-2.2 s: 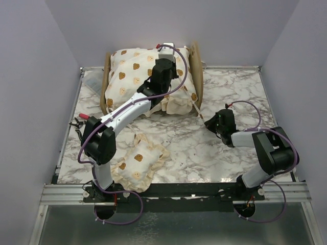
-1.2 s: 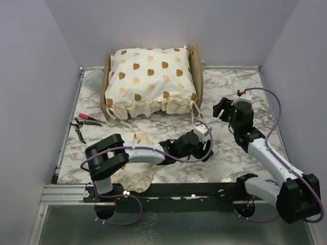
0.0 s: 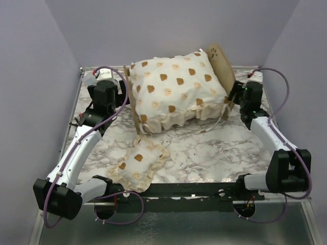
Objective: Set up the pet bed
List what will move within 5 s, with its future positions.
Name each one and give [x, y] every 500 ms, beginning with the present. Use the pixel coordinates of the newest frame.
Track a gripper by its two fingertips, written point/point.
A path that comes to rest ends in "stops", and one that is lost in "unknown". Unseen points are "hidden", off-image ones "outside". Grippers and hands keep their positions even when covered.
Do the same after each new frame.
wooden pet bed frame: [180, 91] [209, 101] [213, 102] [213, 104] [196, 103] [186, 102] [186, 102] [185, 100] [185, 98] [184, 97] [182, 97]
large bear-print mattress cushion: [178, 91] [204, 101] [207, 101] [209, 103] [193, 103] [183, 104] [183, 104] [184, 101] [185, 98] [185, 96] [183, 96]
small ruffled bear-print pillow: [139, 163] [139, 163] [140, 163] [141, 163] [141, 173] [142, 179] stops
robot's left gripper: [104, 97]/[124, 94] [127, 79]/[144, 78] [151, 74]/[163, 72] [157, 92]/[164, 91] [146, 121]/[154, 120] [137, 120]/[146, 119] [139, 123]/[148, 123] [151, 134]/[160, 134] [168, 141]/[177, 142] [128, 85]/[142, 86] [135, 58]/[146, 61]
robot's right gripper: [232, 92]/[245, 94] [240, 91]/[254, 96] [254, 110]/[267, 119] [247, 117]/[260, 124] [226, 96]/[238, 99] [224, 85]/[238, 87] [240, 119]/[258, 128] [236, 135]/[250, 147] [239, 113]/[255, 122] [235, 110]/[251, 118] [223, 115]/[236, 123]

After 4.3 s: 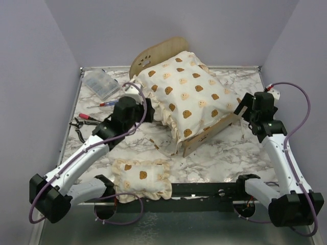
wooden pet bed frame: [185, 97] [183, 97] [181, 97] [181, 97] [188, 95] [193, 94] stops
large bear-print mattress cushion: [185, 96] [184, 96] [183, 96] [182, 95] [187, 95] [193, 95] stops
robot's left gripper: [142, 109]/[155, 111] [130, 63]/[143, 66] [139, 58]/[142, 59] [129, 75]/[132, 76] [133, 93]/[135, 93] [144, 97]/[146, 96] [130, 107]/[148, 106] [119, 124]/[137, 124] [126, 125]/[142, 127] [145, 124]/[156, 127] [159, 122]/[166, 124]
robot's right gripper: [239, 109]/[256, 117] [226, 114]/[240, 122] [221, 112]/[233, 121] [218, 97]/[232, 104] [215, 76]/[230, 79] [207, 90]/[221, 88] [163, 130]/[176, 124] [153, 127]/[164, 124] [164, 121]/[164, 121] [176, 110]/[176, 110] [179, 109]/[179, 109]

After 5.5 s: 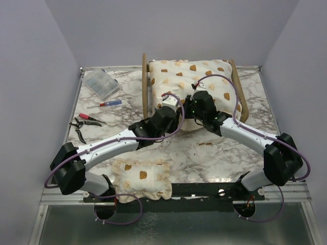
robot's left gripper: [172, 121]/[178, 123] [174, 120]/[174, 120] [159, 103]/[159, 103] [149, 117]/[157, 119] [164, 119]/[171, 120] [168, 118]/[168, 118] [155, 115]/[155, 115] [145, 118]/[145, 118] [151, 104]/[151, 104] [145, 100]/[145, 100] [142, 98]/[142, 98]

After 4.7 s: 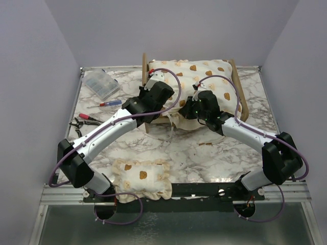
robot's left gripper: [142, 99]/[142, 99] [144, 100]/[144, 100] [146, 102]/[147, 102] [147, 102]/[154, 106] [150, 107]/[157, 111] [148, 123]/[158, 127] [162, 124]/[170, 129] [161, 122]/[165, 124] [159, 118]/[159, 118] [148, 103]/[148, 103] [145, 105]/[149, 107]
robot's right gripper: [180, 111]/[180, 111] [179, 111]/[179, 111] [178, 112]/[178, 112] [178, 112]/[178, 112] [178, 112]/[178, 112] [175, 110]/[176, 110] [174, 110]/[175, 110] [173, 111]/[174, 111] [172, 111]/[172, 111] [170, 111]/[171, 111] [169, 112]/[172, 112]

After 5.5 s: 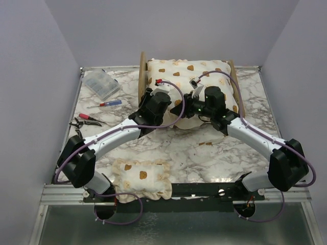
wooden pet bed frame: [191, 93] [188, 92] [189, 92] [195, 89] [200, 88] [203, 88] stops
large bear-print mattress cushion: [192, 93] [190, 93] [190, 93] [195, 90] [199, 88] [202, 88] stops
robot's left gripper: [143, 96]/[148, 98] [139, 99]/[152, 102] [127, 102]/[143, 105] [139, 104]/[142, 105] [150, 97]/[153, 97] [153, 100]/[155, 101] [153, 101]/[156, 102] stops
robot's right gripper: [170, 111]/[173, 110] [171, 115]/[174, 114] [168, 119]/[171, 117] [164, 136]/[168, 133] [162, 134]/[166, 129] [162, 125]/[167, 120] [162, 114]/[163, 113] [157, 101]/[157, 101] [160, 102]/[160, 102] [163, 114]/[163, 114] [159, 112]/[159, 112]

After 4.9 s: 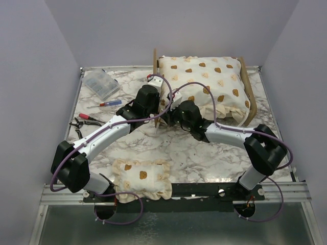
large bear-print mattress cushion: [203, 89] [203, 89] [203, 94] [203, 96] [201, 94] stops
robot's left gripper: [155, 102]/[158, 103] [155, 102]/[158, 103] [155, 106]/[157, 107] [151, 114]/[153, 115] [147, 100]/[149, 101] [139, 90]/[151, 93] [124, 86]/[138, 87] [121, 85]/[136, 86] [124, 89]/[138, 90] [140, 123]/[151, 124] [148, 126]/[157, 126]
robot's right gripper: [160, 115]/[160, 115] [156, 108]/[156, 108] [160, 103]/[163, 101] [168, 133]/[173, 127] [164, 143]/[169, 136] [158, 136]/[164, 127] [158, 127]/[164, 121] [157, 128]/[157, 128] [159, 142]/[159, 142] [161, 150]/[161, 150] [159, 149]/[159, 149]

